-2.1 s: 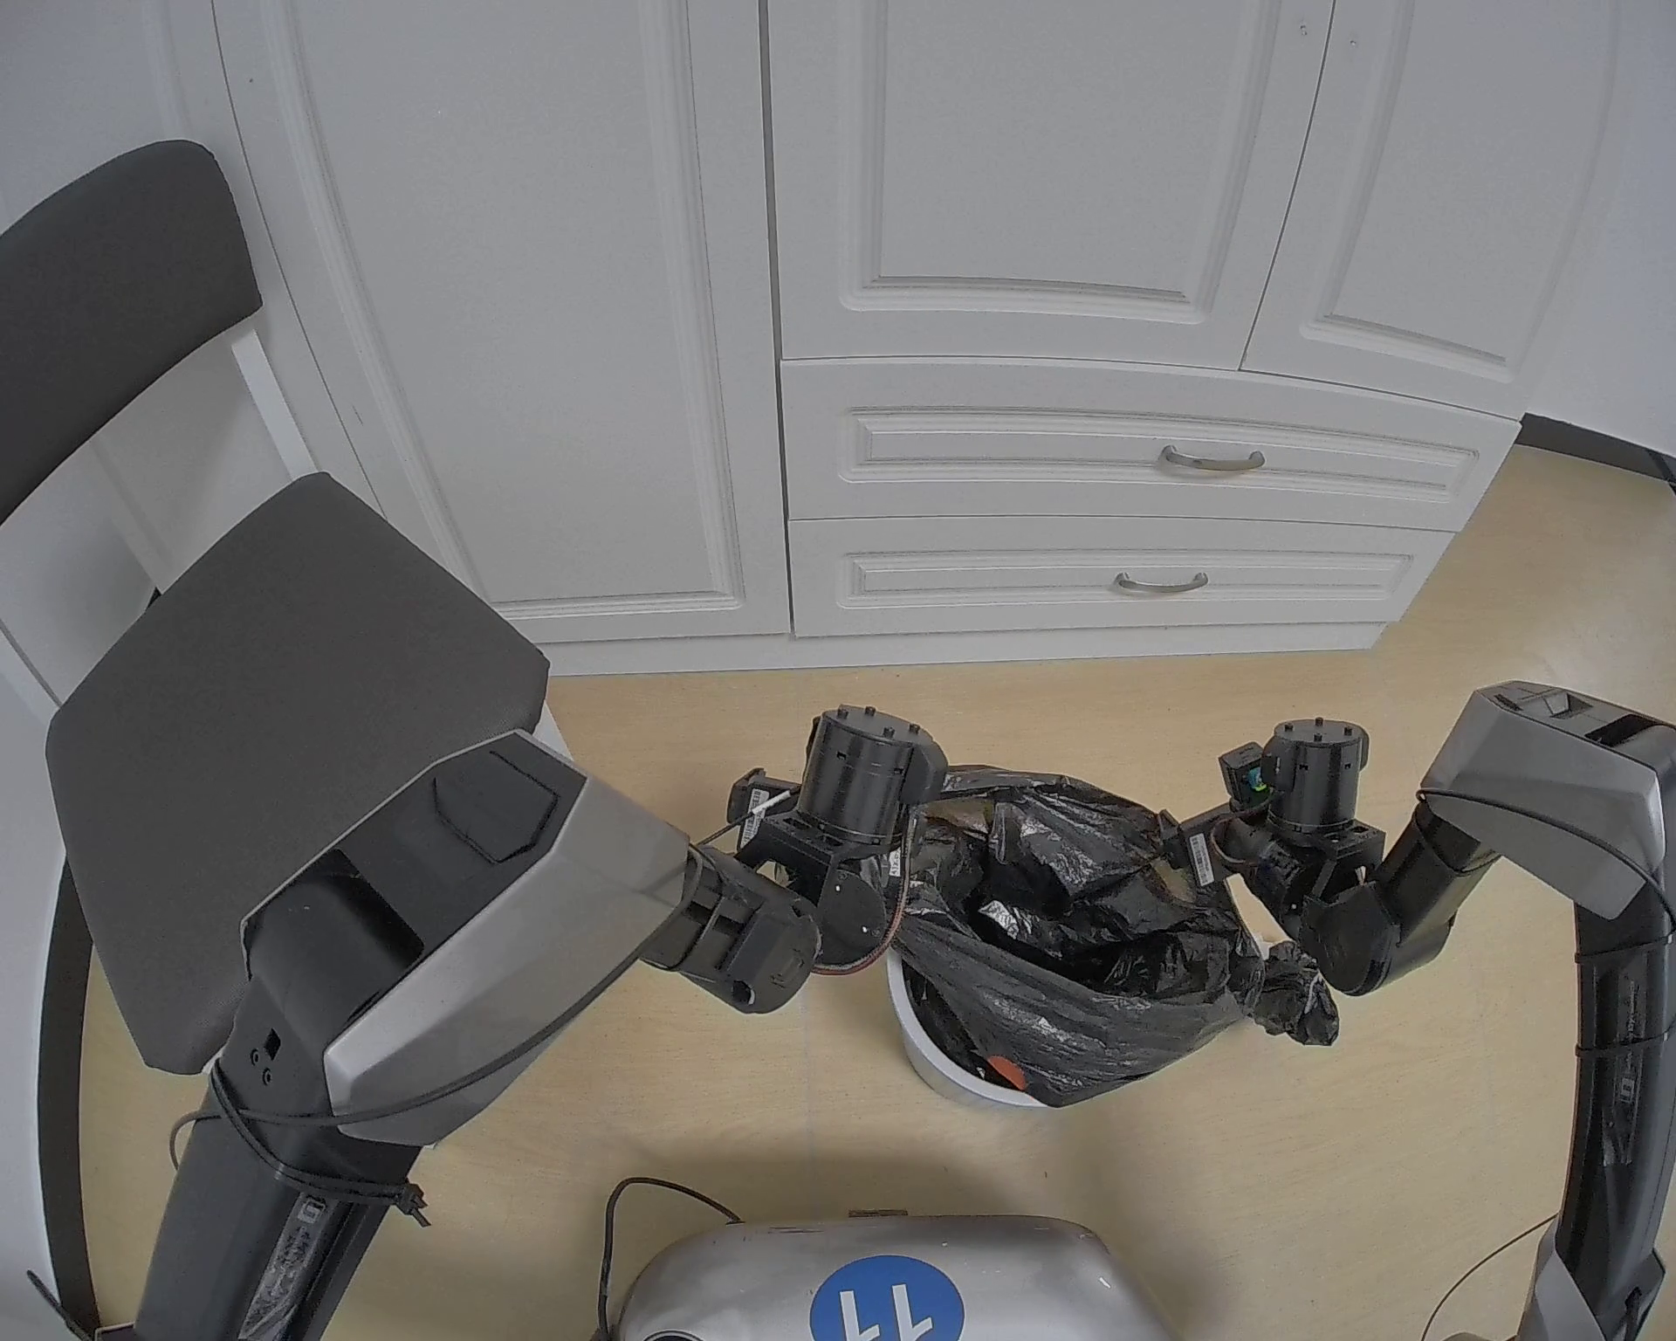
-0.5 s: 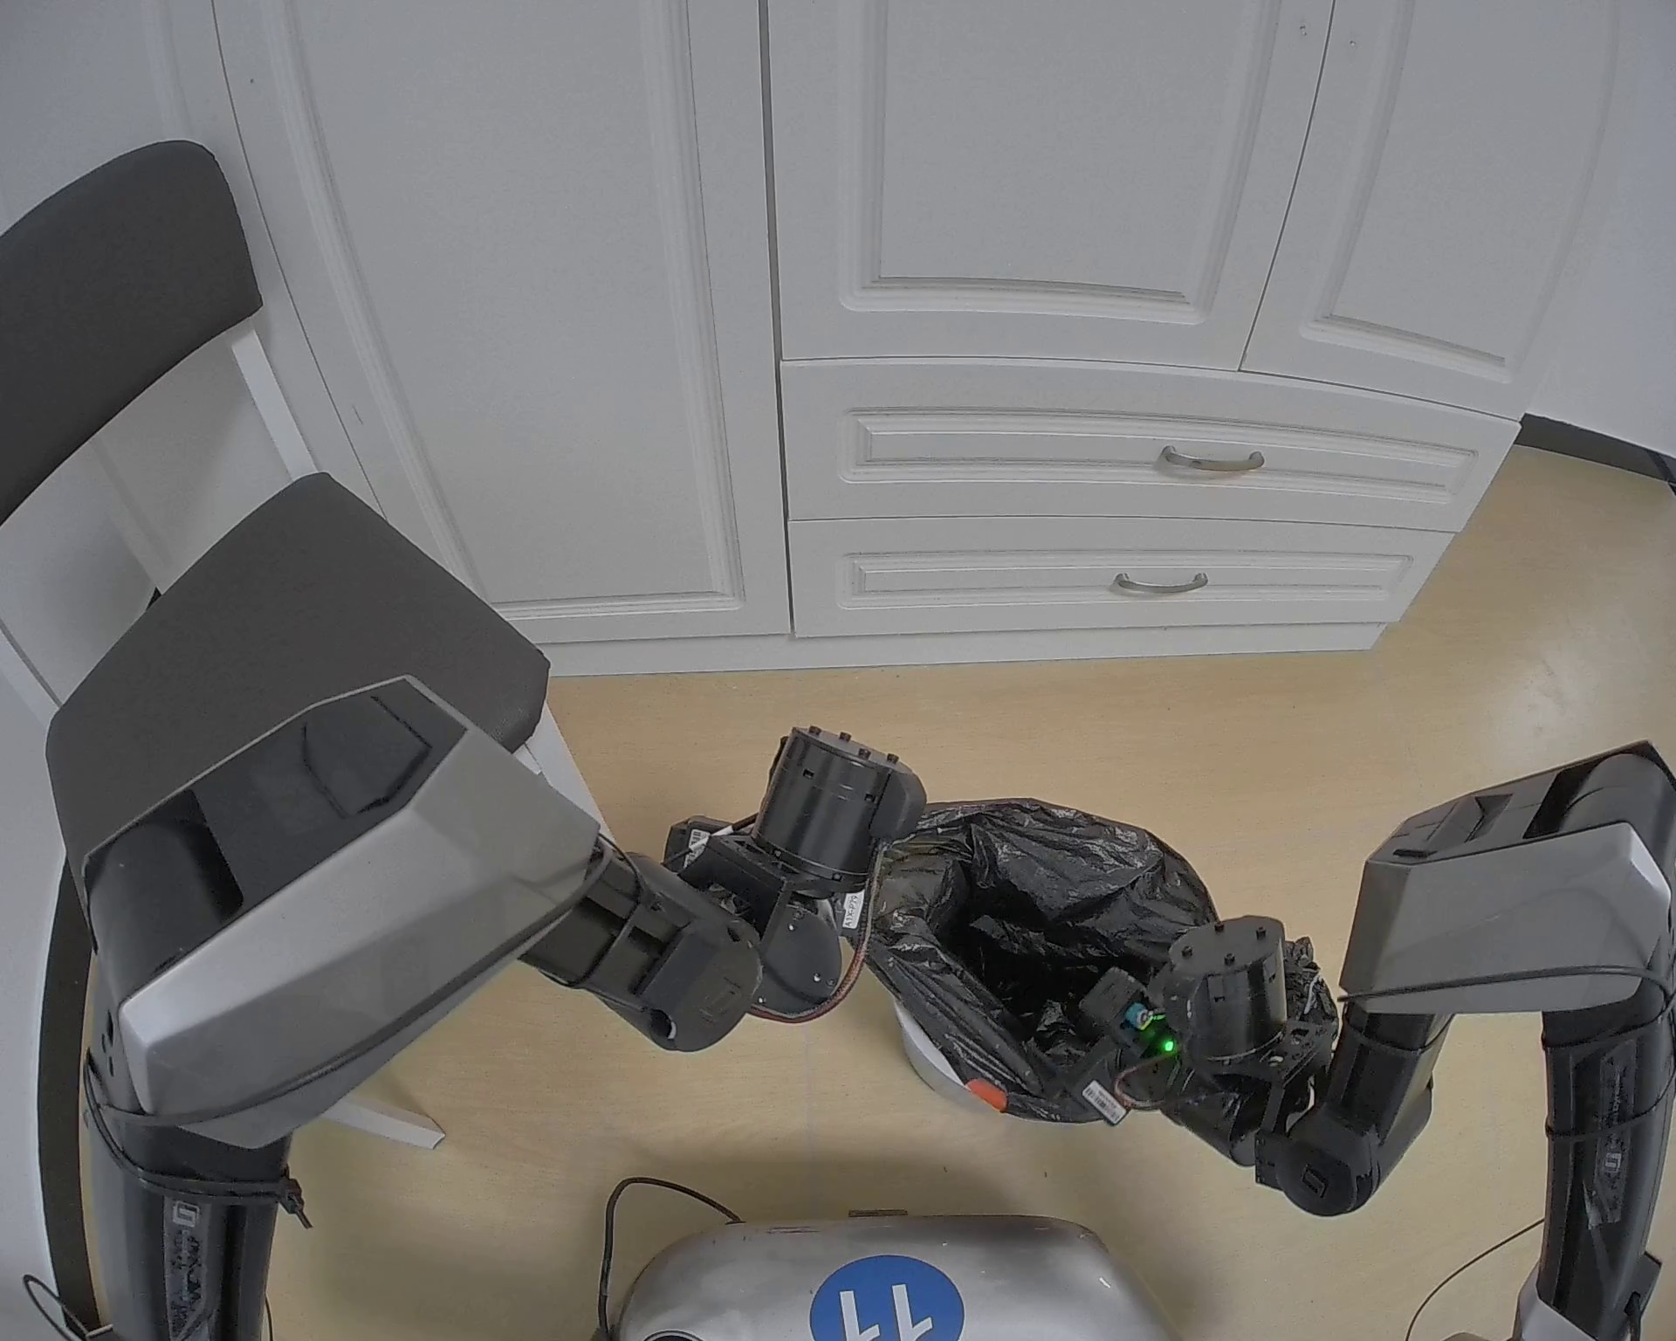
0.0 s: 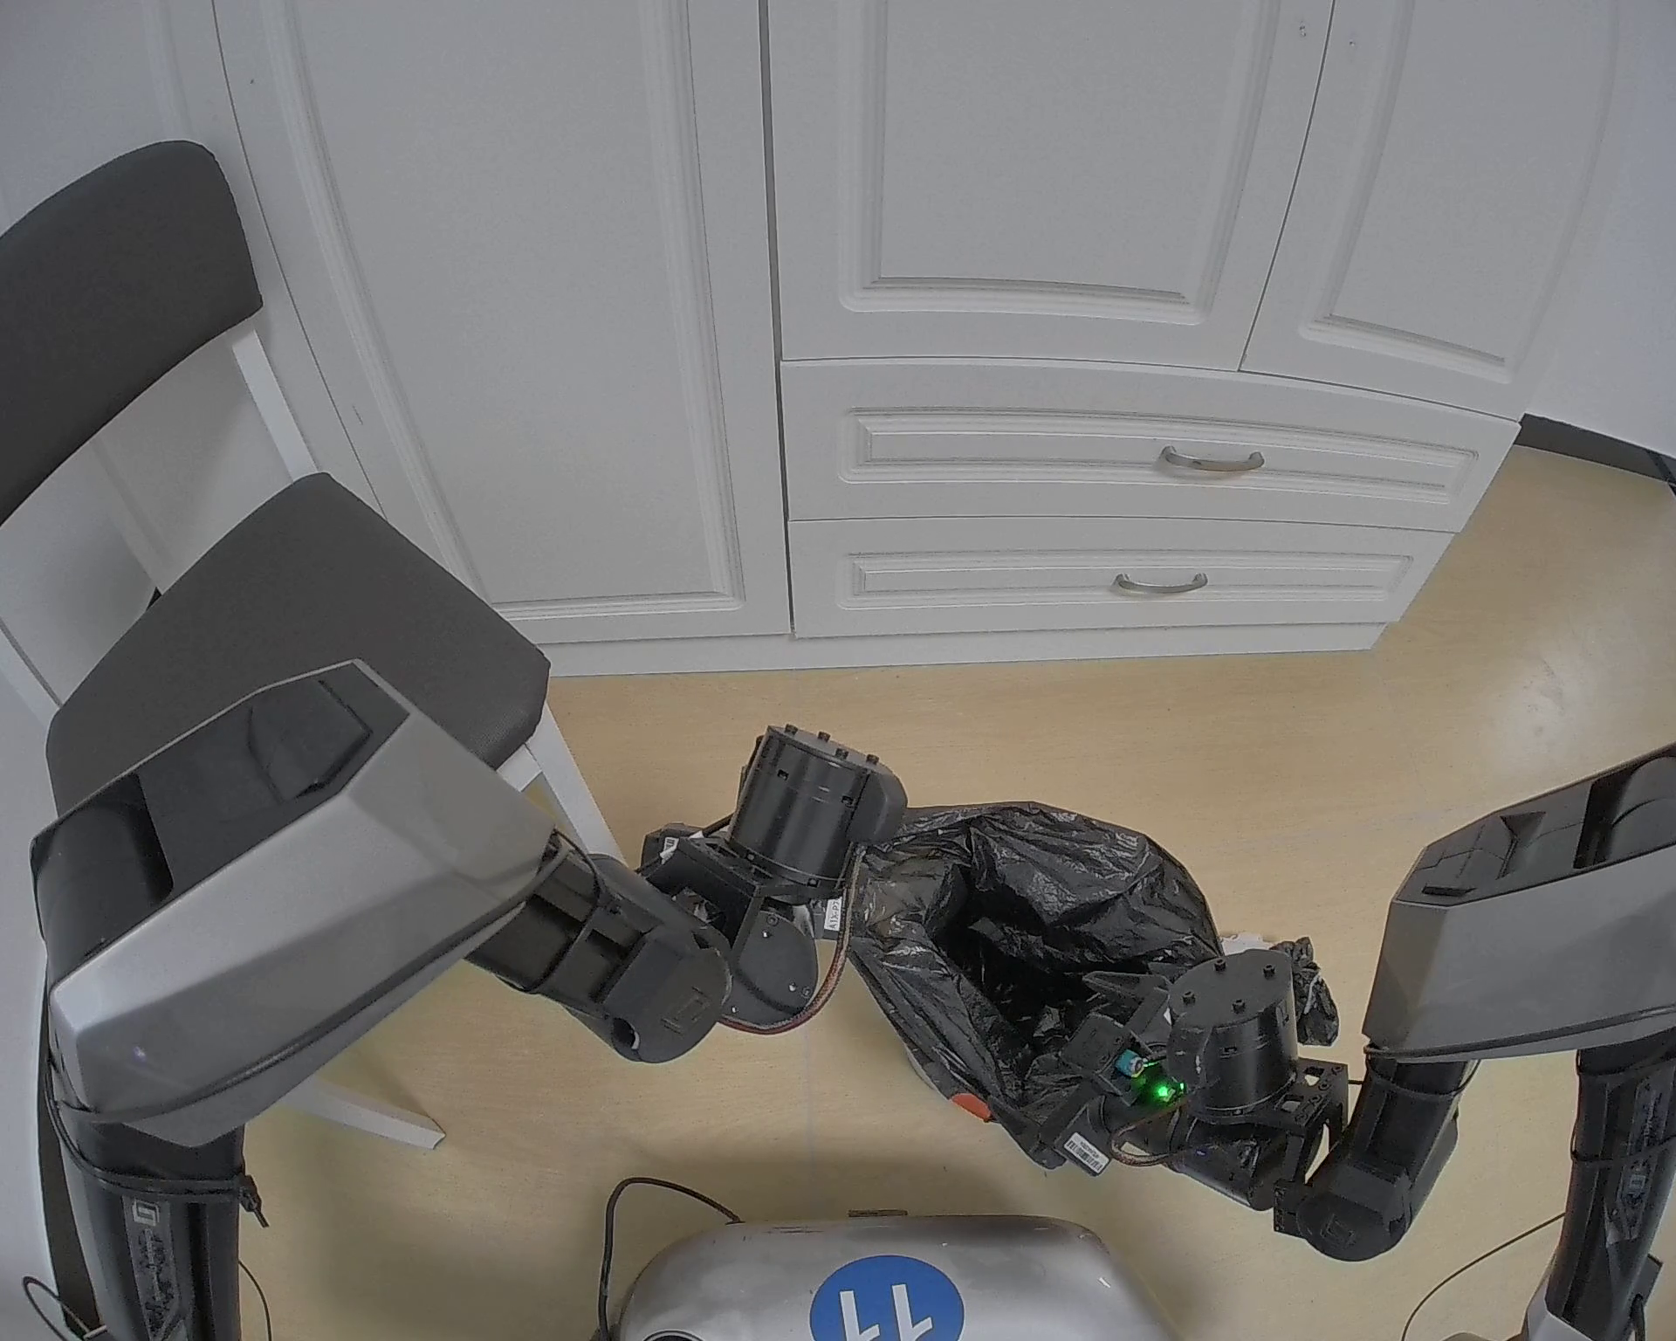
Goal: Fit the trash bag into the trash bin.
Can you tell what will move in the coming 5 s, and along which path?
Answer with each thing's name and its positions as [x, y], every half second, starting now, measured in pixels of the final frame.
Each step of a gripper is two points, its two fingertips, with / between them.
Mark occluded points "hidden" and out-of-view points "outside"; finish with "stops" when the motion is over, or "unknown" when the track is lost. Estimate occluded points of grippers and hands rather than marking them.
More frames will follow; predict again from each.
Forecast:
robot's left gripper: [683, 839]/[825, 861] [690, 841]/[833, 864] [698, 834]/[842, 856] [703, 797]/[854, 814] [724, 830]/[874, 850] [740, 875]/[885, 899] [720, 890]/[860, 907] [691, 895]/[837, 896] [682, 901]/[833, 902] [722, 877]/[866, 891] [748, 874]/[875, 912]
robot's right gripper: [998, 1099]/[1089, 985] [1014, 1133]/[1096, 1018] [1051, 1095]/[1056, 1087] [1036, 1140]/[1040, 1133] [999, 1158]/[1006, 1146] [976, 1216]/[1046, 1094] [1087, 1093]/[1173, 974] [1223, 1019]/[1302, 924] [1200, 1015]/[1276, 936] [1183, 985]/[1262, 919] [1184, 962]/[1262, 892]

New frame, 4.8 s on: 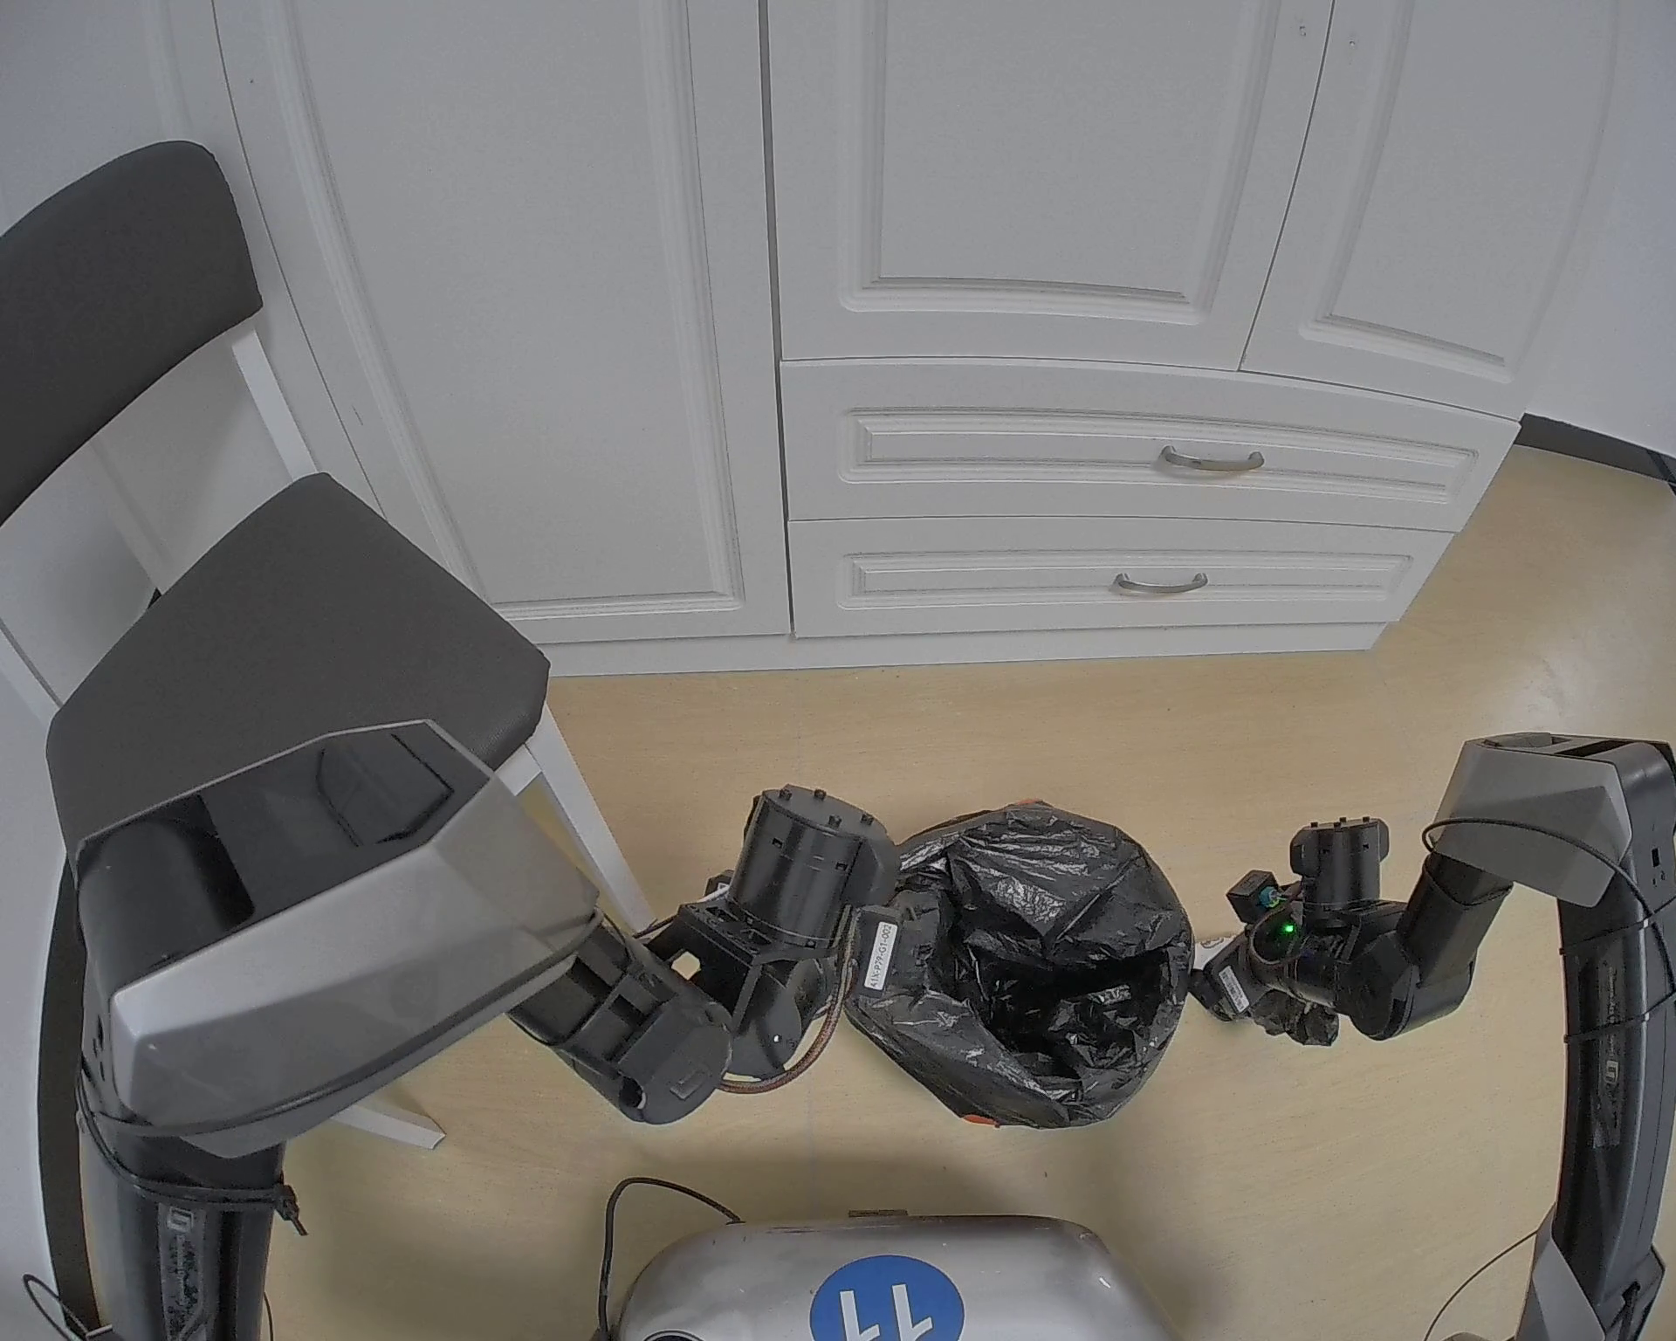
robot's left gripper: [762, 884]/[898, 917] [727, 883]/[849, 921] [706, 846]/[821, 872] [712, 868]/[824, 893] [722, 907]/[832, 936] [709, 916]/[827, 934] [668, 945]/[793, 961] [651, 940]/[777, 953] [649, 932]/[777, 943] stops
robot's right gripper: [1180, 969]/[1257, 900] [1192, 952]/[1271, 882] [1189, 947]/[1268, 878] [1191, 967]/[1269, 901] [1197, 964]/[1275, 899] [1196, 879]/[1285, 799] [1066, 931]/[1138, 820] [1014, 946]/[1088, 845] [1043, 865]/[1126, 779] [1055, 792]/[1148, 722] [1063, 830]/[1154, 754]

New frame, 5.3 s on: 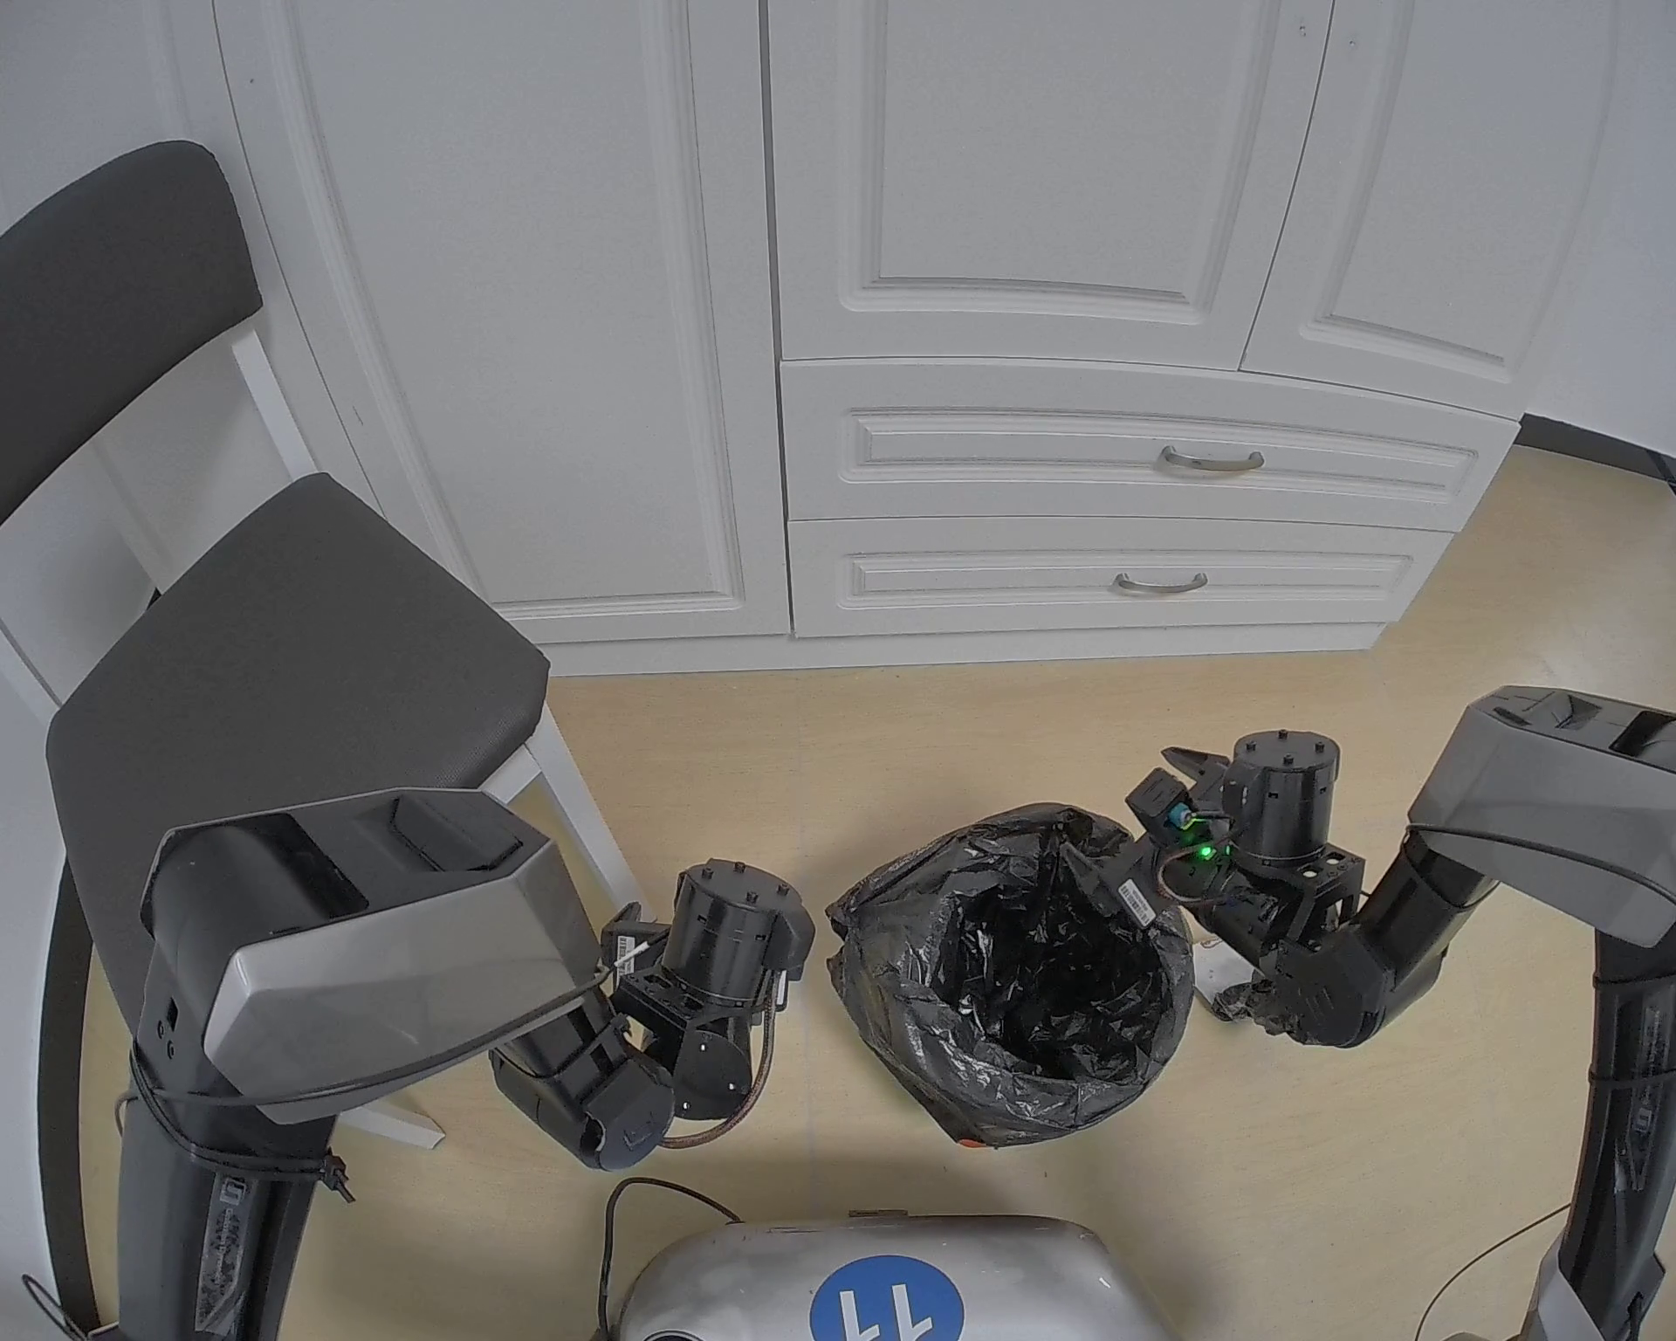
black trash bag: [1013, 972] [1013, 972] [1016, 982] [1006, 1001] stops
robot's right gripper: [1072, 846]/[1165, 757] [1091, 817]/[1182, 737] [1099, 824]/[1187, 755] [1062, 826]/[1159, 754] [1015, 974]/[1040, 941] [1010, 1031]/[1013, 1026] [1009, 1110]/[1012, 1104] [1008, 1111]/[1010, 1105] [1045, 1025]/[1049, 1020] [1035, 1087]/[1038, 1081] [1023, 1066]/[1026, 1059]

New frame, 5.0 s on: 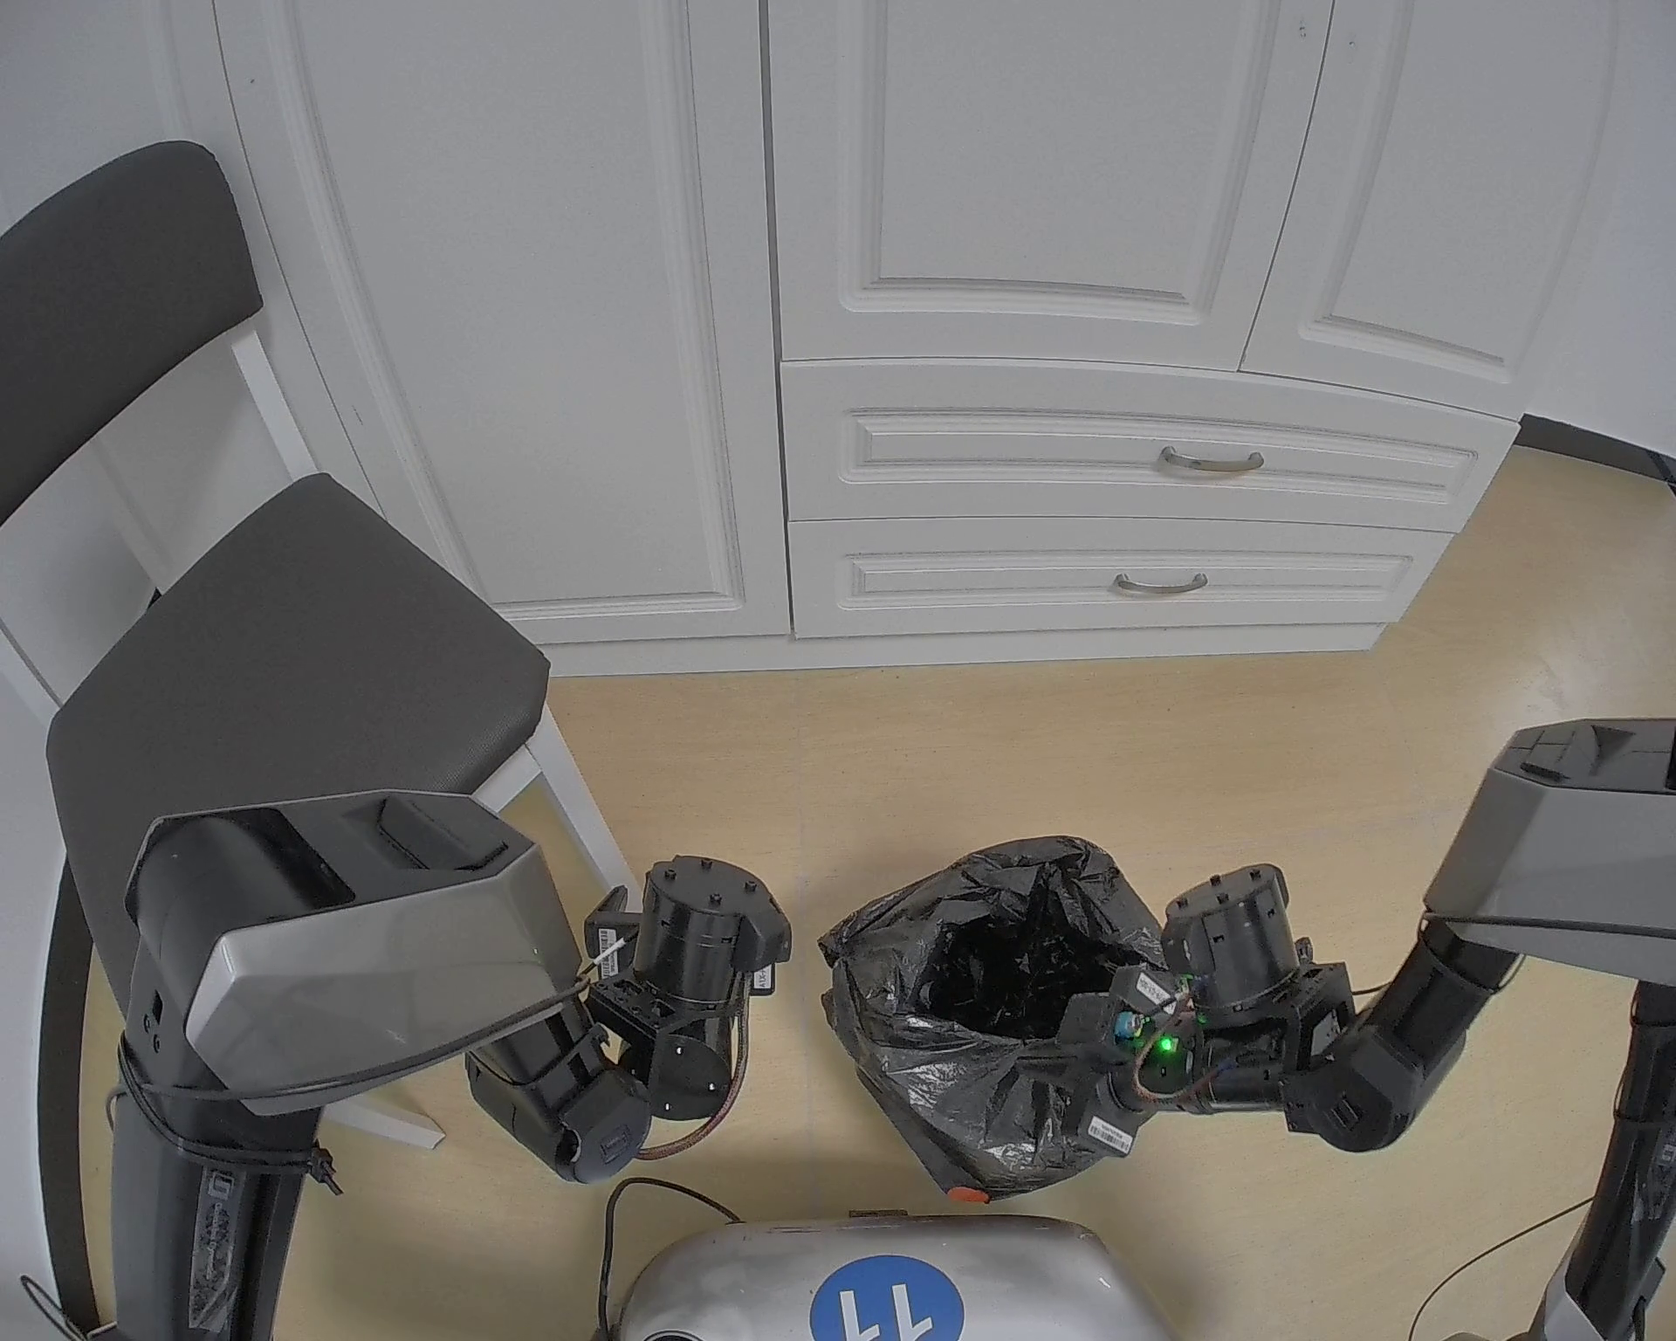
black trash bag: [1006, 1011] [1006, 1012] [1005, 1013] [1003, 1011] [1003, 1011] [1003, 1011] [1002, 1012] [1001, 1013] [1002, 999] [1015, 945] [1030, 907]
robot's left gripper: [626, 899]/[758, 902] [625, 899]/[758, 902] [623, 900]/[754, 903] [622, 899]/[753, 902] [621, 895]/[753, 896] [621, 895]/[753, 896] [622, 894]/[754, 896] [623, 895]/[755, 897] [622, 889]/[754, 890] [619, 881]/[751, 880] [617, 866]/[749, 862]
robot's right gripper: [1023, 1066]/[1026, 1059] [1021, 1106]/[1074, 998] [1036, 1126]/[1079, 1035] [1059, 1068]/[1061, 1063] [1040, 1127]/[1080, 1021] [1046, 1105]/[1076, 1035] [1063, 1097]/[1065, 1092] [1047, 1174]/[1048, 1168] [1070, 1152]/[1072, 1146] [1123, 1057]/[1125, 1052] [1179, 964]/[1181, 959]

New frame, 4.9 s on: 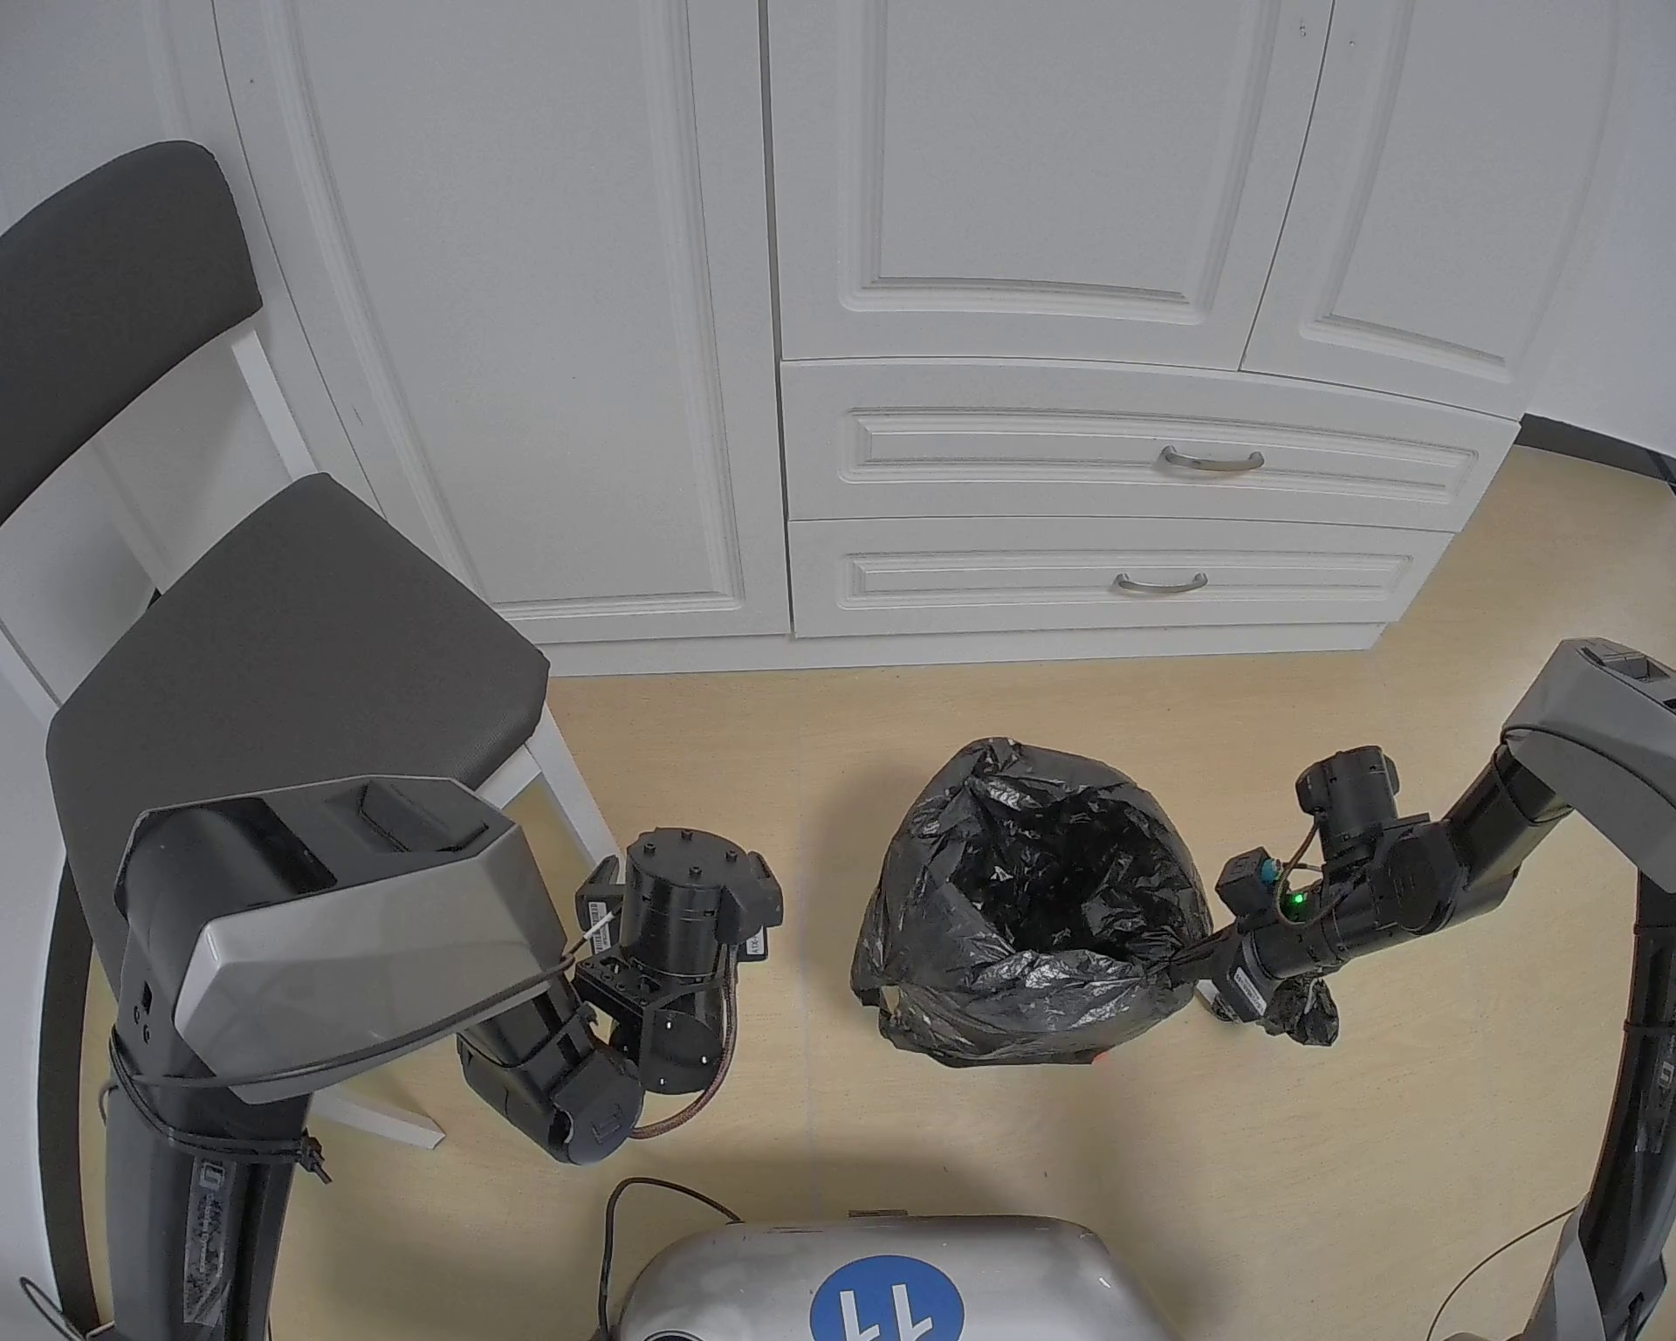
robot's left gripper: [617, 869]/[749, 866] [615, 863]/[748, 859] [616, 856]/[749, 849] [623, 846]/[758, 840] [627, 843]/[762, 837] [626, 841]/[760, 835] [629, 840]/[764, 833] [651, 841]/[788, 835] [667, 847]/[812, 846] [684, 847]/[834, 849] [692, 845]/[844, 848]
robot's right gripper: [1173, 971]/[1176, 966] [1176, 982]/[1190, 952] [1141, 1011]/[1185, 910] [1062, 974]/[1066, 970] [1001, 1055]/[1005, 1051] [1036, 997]/[1040, 993] [1088, 1055]/[1090, 1050] [1098, 969]/[1102, 964] [1173, 905]/[1177, 902] [1111, 960]/[1115, 956] [1132, 997]/[1135, 992]

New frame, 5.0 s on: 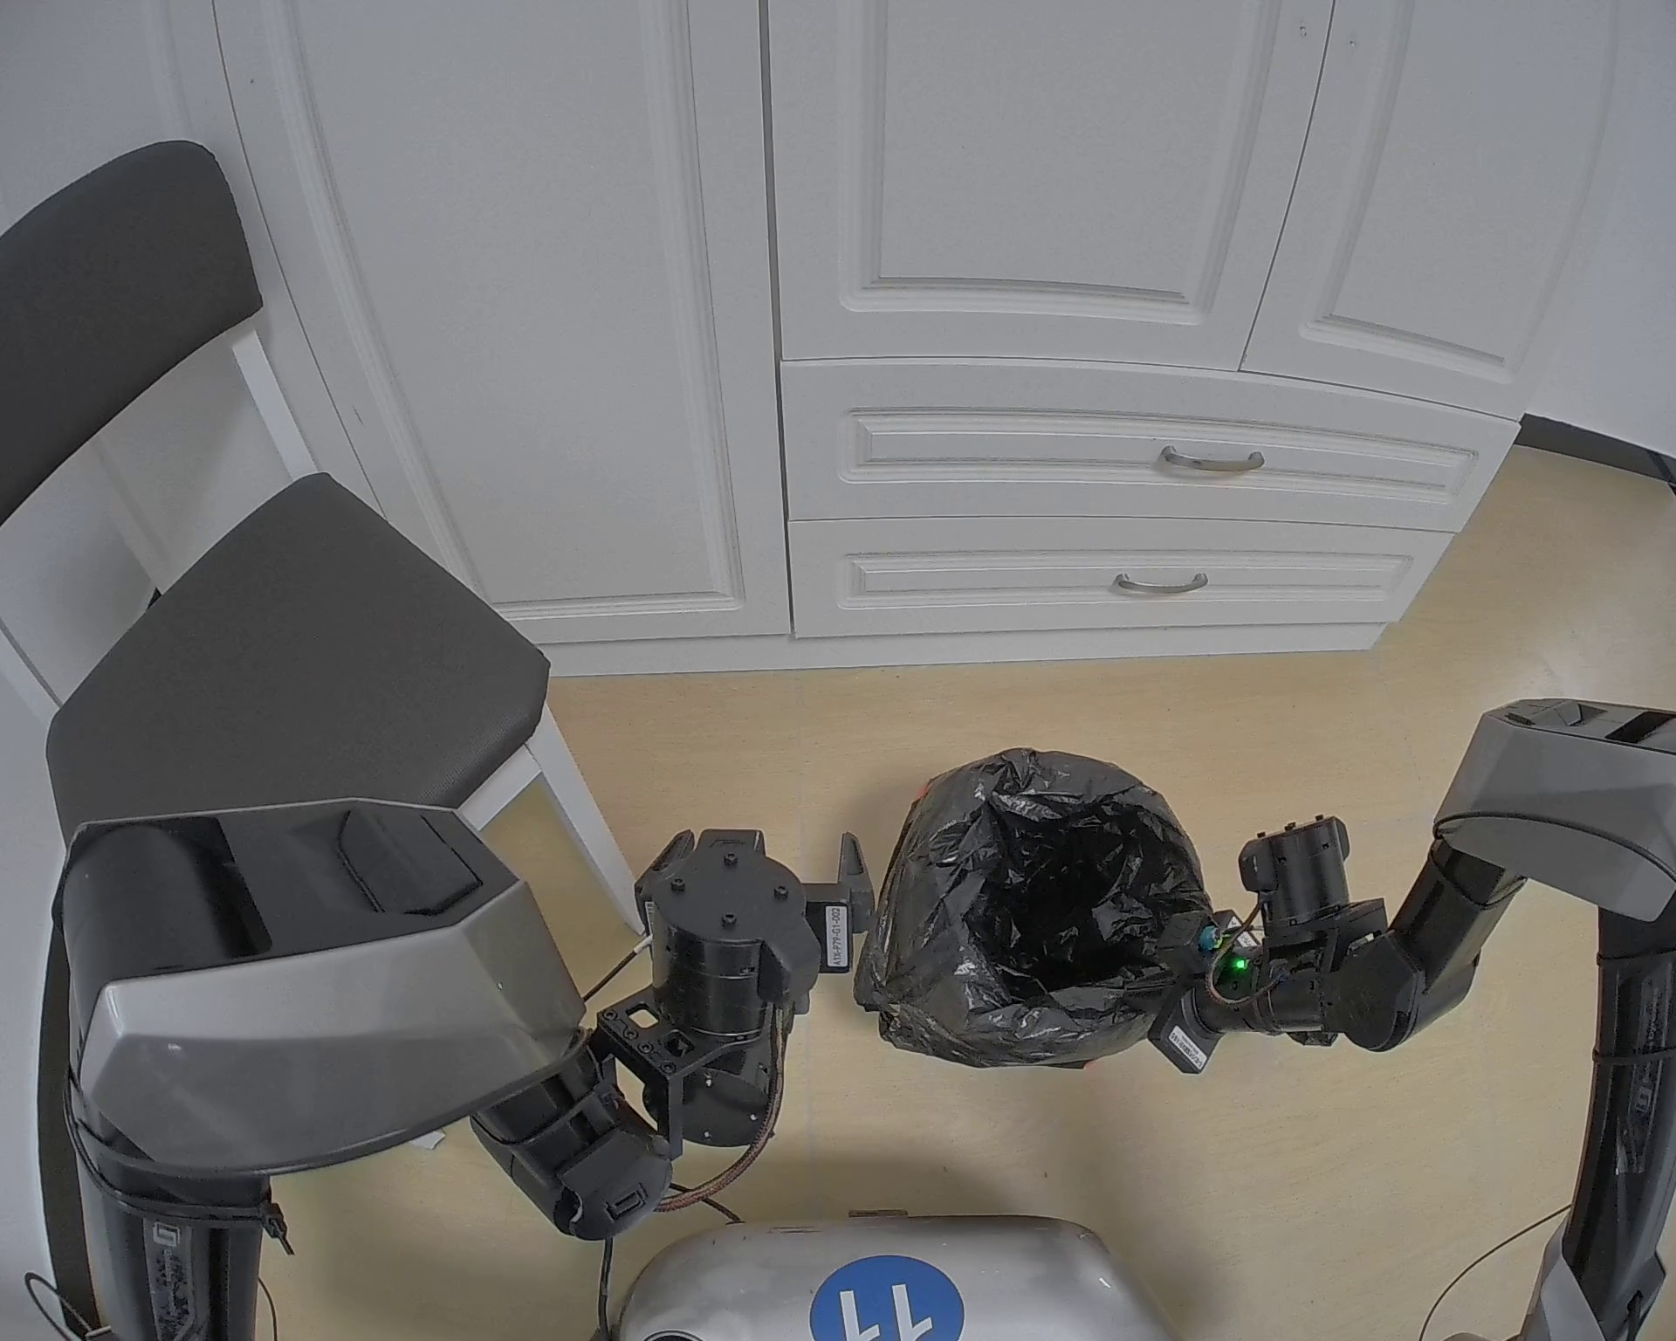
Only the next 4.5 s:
robot's left gripper: [692, 845]/[844, 848] [691, 834]/[844, 836] [690, 831]/[843, 832] [689, 832]/[843, 833] [693, 841]/[845, 843] [694, 844]/[846, 846] [692, 846]/[844, 849] [711, 884]/[869, 901] [668, 868]/[850, 912] [437, 847]/[628, 903]
robot's right gripper: [1132, 997]/[1135, 992] [1080, 941]/[1085, 936] [989, 986]/[994, 982] [1035, 905]/[1041, 901] [969, 855]/[975, 853] [964, 833]/[970, 831] [1028, 851]/[1034, 848] [1184, 845]/[1298, 776] [1368, 983]/[1481, 908] [1555, 994]/[1655, 921]

